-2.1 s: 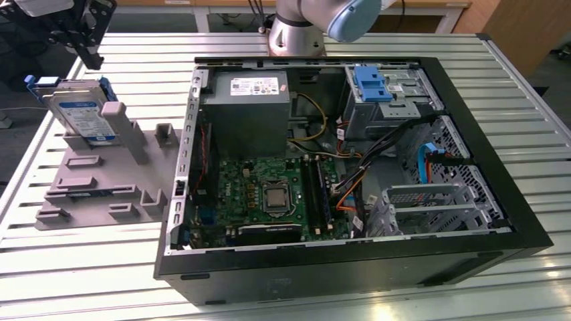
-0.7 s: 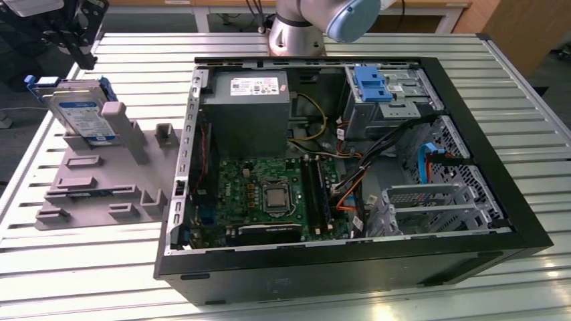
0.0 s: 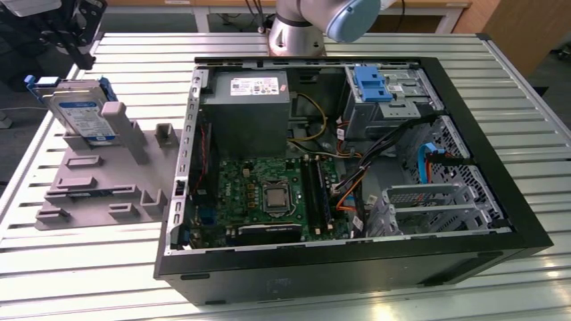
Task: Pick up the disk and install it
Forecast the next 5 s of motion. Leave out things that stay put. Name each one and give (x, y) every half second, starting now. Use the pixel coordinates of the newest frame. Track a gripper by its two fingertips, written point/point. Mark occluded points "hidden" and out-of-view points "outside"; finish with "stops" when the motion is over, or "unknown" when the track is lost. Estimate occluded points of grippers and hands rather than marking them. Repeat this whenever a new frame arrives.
black robot gripper: (83, 68)/(91, 65) (81, 68)/(89, 65) (78, 68)/(86, 65) (75, 68)/(83, 65) (72, 68)/(80, 66) (69, 69)/(77, 66) (67, 69)/(75, 66) (59, 69)/(67, 66) (56, 69)/(64, 66) stops

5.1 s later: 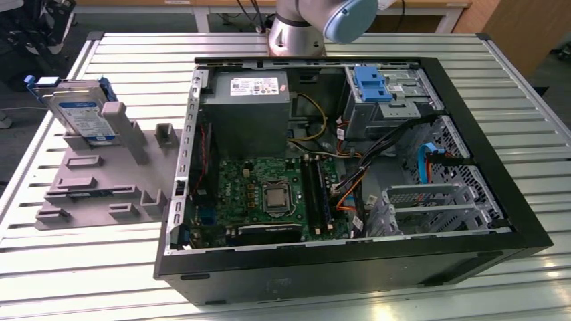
black robot gripper: (54, 69)/(62, 66) (50, 69)/(58, 66) (43, 69)/(51, 66) (35, 69)/(43, 66) (32, 69)/(40, 66) (29, 69)/(37, 66) (28, 69)/(36, 66) (28, 69)/(36, 66) (28, 69)/(36, 66) (29, 69)/(37, 63) (30, 69)/(39, 59)

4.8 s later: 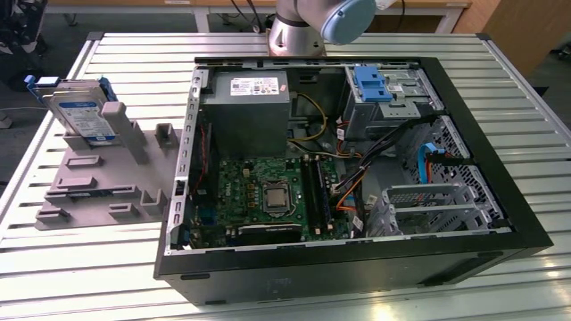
black robot gripper: (29, 69)/(37, 62) (31, 69)/(40, 55) (32, 69)/(42, 51) stops

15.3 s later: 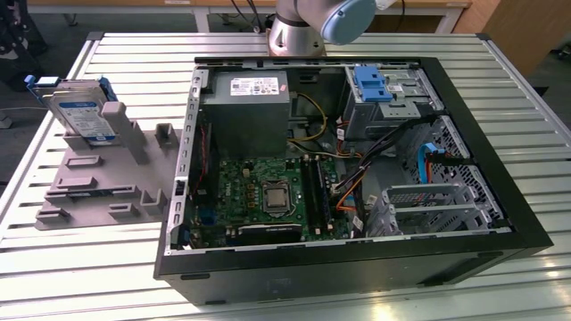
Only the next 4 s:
black robot gripper: (37, 74)/(44, 52) (38, 74)/(44, 52) (38, 74)/(44, 52) (38, 74)/(44, 52) (39, 74)/(44, 52) (39, 75)/(45, 52) (39, 76)/(45, 52) (37, 78)/(43, 57) (35, 82)/(40, 68)

